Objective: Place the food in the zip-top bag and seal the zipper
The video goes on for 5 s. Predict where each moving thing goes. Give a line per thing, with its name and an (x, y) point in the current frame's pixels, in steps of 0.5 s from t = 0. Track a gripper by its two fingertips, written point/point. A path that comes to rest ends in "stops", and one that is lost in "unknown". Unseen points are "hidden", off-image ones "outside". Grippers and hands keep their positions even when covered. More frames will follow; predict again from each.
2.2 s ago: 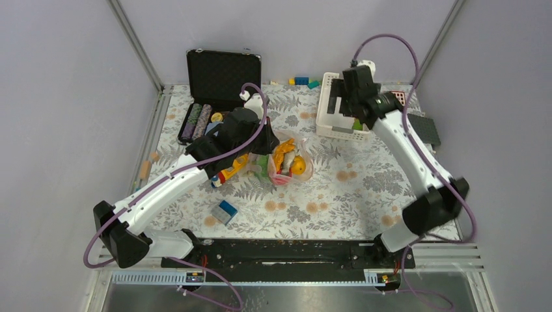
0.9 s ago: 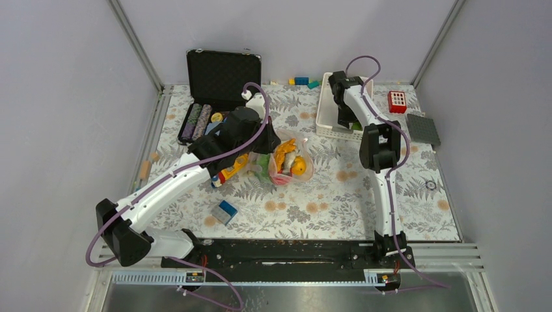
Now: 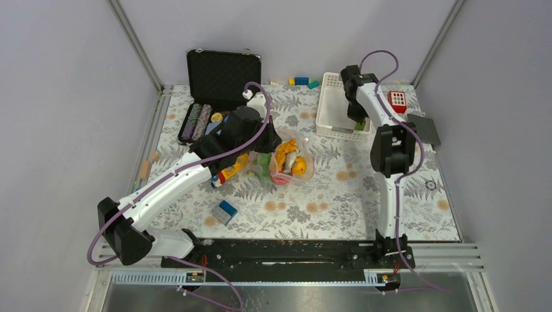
toy carrot with green leaves: (360, 122) (355, 115) (336, 127) (309, 143) (293, 143) (287, 143) (283, 147) (285, 156) (285, 164) (278, 167) (279, 173)
clear zip-top bag with toy food: (285, 161) (285, 161) (285, 161) (285, 164) (285, 169) (284, 172) (284, 172) (285, 170) (282, 168) (275, 168) (275, 168)
robot's left gripper: (280, 140)/(281, 140) (281, 140)/(281, 140) (281, 140)/(281, 140) (282, 141)/(282, 141) (280, 148)/(280, 148) (280, 149)/(281, 149) (280, 149)/(281, 149) (280, 149)/(280, 149) (282, 152)/(282, 152) stops
robot's right gripper: (362, 123)/(362, 123) (360, 104)/(360, 104) (333, 125)/(333, 125) (306, 144)/(306, 144) (291, 133)/(291, 133) (289, 139)/(289, 139) (280, 136)/(280, 136) (281, 154)/(281, 154) (290, 169)/(290, 169) (279, 170)/(279, 170) (277, 178)/(287, 173)

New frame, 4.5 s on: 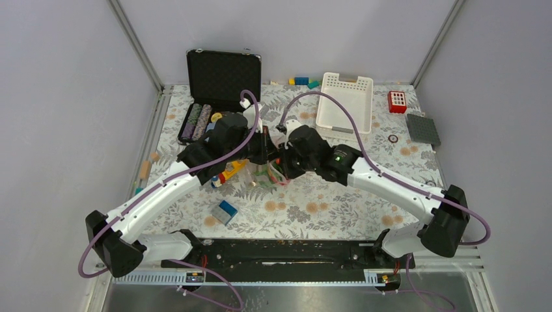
toy carrot with green leaves: (278, 167) (279, 173) (280, 179) (281, 185) (282, 192) (283, 198) (283, 204) (284, 210) (285, 216) stops
robot's left gripper: (282, 154)/(282, 154) (285, 154)/(285, 154) (286, 154)/(286, 154) (286, 154)/(286, 154) (287, 155)/(287, 155) (289, 157)/(289, 157) (290, 161)/(291, 161) (284, 163)/(285, 163) (280, 166)/(280, 166) stops
robot's right gripper: (279, 170)/(279, 170) (277, 179)/(287, 173) (290, 180)/(305, 171) (298, 184)/(314, 177) (298, 188)/(311, 186) (297, 193)/(310, 193) (280, 182)/(290, 183) (298, 184)/(310, 158) (305, 216)/(289, 192) (295, 216)/(279, 194) (290, 210)/(277, 190)

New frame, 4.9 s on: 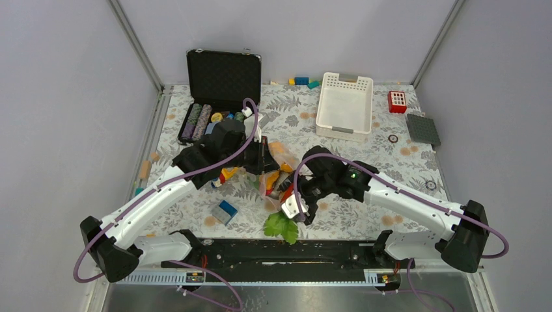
toy carrot with green leaves: (284, 215) (265, 211) (258, 211) (258, 213) (259, 207) (259, 196) (259, 184) (269, 171) (273, 166) (280, 165) (278, 162)
clear zip-top bag with toy food: (277, 172) (274, 170) (273, 170) (273, 171) (275, 171) (279, 169) (283, 167) (293, 157) (295, 155) (292, 163) (282, 170)
robot's left gripper: (279, 167)/(279, 167) (278, 167)/(278, 167) (275, 163)/(275, 164) (272, 162)/(272, 162) (271, 162)/(272, 162) (270, 163)/(271, 163) (270, 163)/(270, 163) (270, 157)/(270, 157) (271, 150)/(271, 150) (277, 149)/(277, 149) (276, 148)/(276, 148)
robot's right gripper: (292, 211)/(278, 191) (282, 210)/(271, 189) (266, 204)/(261, 184) (267, 212)/(260, 190) (266, 208)/(261, 190) (266, 195)/(265, 182) (267, 177)/(270, 165) (268, 166)/(272, 155) (268, 161)/(275, 151) (276, 173)/(283, 153) (282, 170)/(289, 150)

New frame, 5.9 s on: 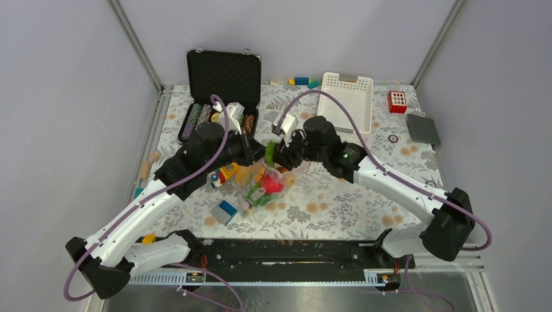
toy carrot with green leaves: (274, 159) (273, 163) (279, 165) (291, 165) (294, 167) (286, 170) (290, 174) (297, 168) (292, 167) stops
clear zip-top bag with toy food: (264, 183) (263, 182) (262, 178) (267, 173) (268, 172) (267, 172) (267, 173) (275, 172) (307, 172) stops
robot's left gripper: (269, 150)/(269, 150) (264, 151)/(265, 151) (262, 149)/(263, 149) (261, 147)/(262, 147) (259, 147)/(259, 147) (259, 148)/(259, 148) (258, 148)/(258, 148) (267, 151)/(268, 151) (285, 153)/(285, 153) (269, 147)/(286, 153) (268, 162)/(276, 165)
robot's right gripper: (273, 159)/(279, 149) (270, 164)/(274, 152) (276, 174)/(278, 145) (278, 150)/(294, 122) (320, 146)/(344, 144) (290, 159)/(310, 154) (280, 156)/(295, 151) (298, 154)/(298, 154) (312, 151)/(312, 151) (316, 151)/(316, 151) (316, 151)/(316, 151)

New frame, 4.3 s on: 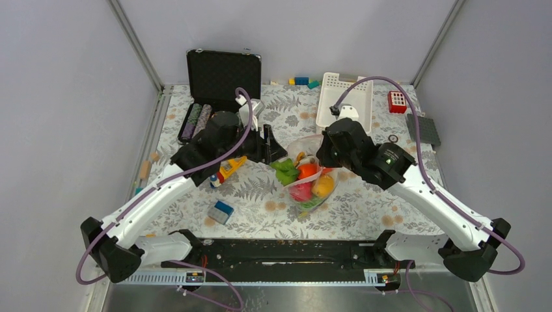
clear zip-top bag with toy food: (309, 176) (308, 174) (308, 174) (308, 174) (308, 176) (309, 178) (310, 179) (309, 181) (322, 183) stops
robot's left gripper: (274, 148)/(287, 152) (264, 158)/(272, 162) (277, 167)/(285, 171) (280, 167)/(288, 170) (283, 170)/(292, 176) (286, 180)/(291, 184) (295, 177)/(295, 177) (303, 170)/(303, 170) (303, 167)/(305, 167) (292, 160)/(310, 168) (249, 157)/(273, 160)
robot's right gripper: (318, 154)/(318, 154) (316, 151)/(316, 151) (314, 151)/(314, 151) (313, 151)/(313, 151) (311, 153)/(311, 153) (307, 155)/(307, 155) (307, 156)/(307, 156) (303, 160)/(303, 160) (310, 161)/(310, 161) (314, 156)/(314, 156) (318, 157)/(318, 157)

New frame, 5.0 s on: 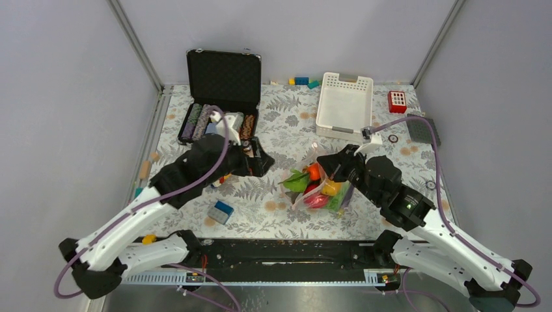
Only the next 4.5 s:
toy carrot with green leaves: (301, 178) (300, 178) (298, 180) (293, 183) (298, 178) (297, 169) (295, 168) (294, 172) (298, 169) (298, 160)
clear zip-top bag with toy food: (323, 184) (323, 184) (322, 184) (312, 185) (278, 194) (276, 196) (275, 196) (276, 196) (281, 188) (293, 178)
robot's left gripper: (250, 157)/(274, 160) (276, 167)/(294, 172) (288, 169)/(299, 173) (293, 176)/(293, 176) (289, 177)/(290, 177) (281, 169)/(282, 169) (282, 168)/(282, 168) (282, 169)/(282, 169) (266, 163)/(284, 170) (236, 170)/(257, 184)
robot's right gripper: (318, 157)/(318, 157) (318, 157)/(318, 157) (314, 158)/(314, 158) (306, 158)/(306, 158) (288, 153)/(290, 151) (311, 152)/(330, 144) (299, 160)/(315, 158) (297, 177)/(297, 177) (302, 167)/(302, 167) (304, 158)/(304, 158)

